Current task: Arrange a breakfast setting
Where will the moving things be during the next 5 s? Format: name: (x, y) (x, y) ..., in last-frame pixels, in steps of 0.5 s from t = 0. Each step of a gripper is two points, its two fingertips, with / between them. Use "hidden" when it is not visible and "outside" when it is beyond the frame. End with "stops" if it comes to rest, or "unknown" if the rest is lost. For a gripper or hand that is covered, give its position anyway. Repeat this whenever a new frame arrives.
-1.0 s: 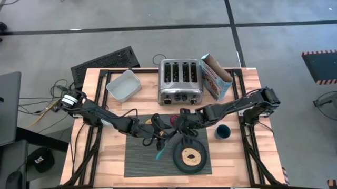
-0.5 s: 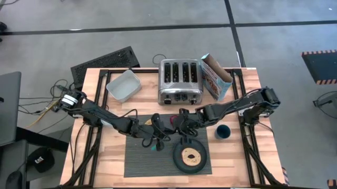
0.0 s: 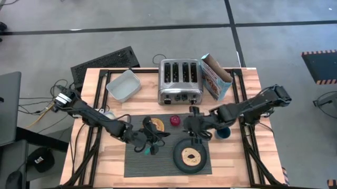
spoon with teal handle: (157, 143) (149, 142) (141, 141) (138, 140) stops
robot's left gripper: (166, 134)/(166, 134) (143, 131)/(143, 131) (138, 128)/(138, 128) (137, 126)/(137, 126) (136, 126)/(137, 126) (135, 127)/(138, 127) (137, 127)/(139, 129) (140, 130)/(141, 132) (138, 113)/(138, 113) (129, 105)/(129, 105) (129, 107)/(129, 107)
robot's right gripper: (182, 132)/(182, 126) (184, 130)/(184, 126) (183, 131)/(183, 127) (183, 132)/(183, 128) (183, 132)/(183, 128) (183, 132)/(183, 128) (183, 132)/(183, 128) (180, 133)/(180, 129) (179, 128)/(179, 128) (189, 119)/(189, 119) (198, 118)/(198, 117)

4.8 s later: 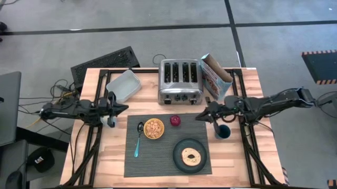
robot's right gripper: (194, 120)/(194, 119) (203, 112)/(203, 111) (211, 108)/(211, 107) stops

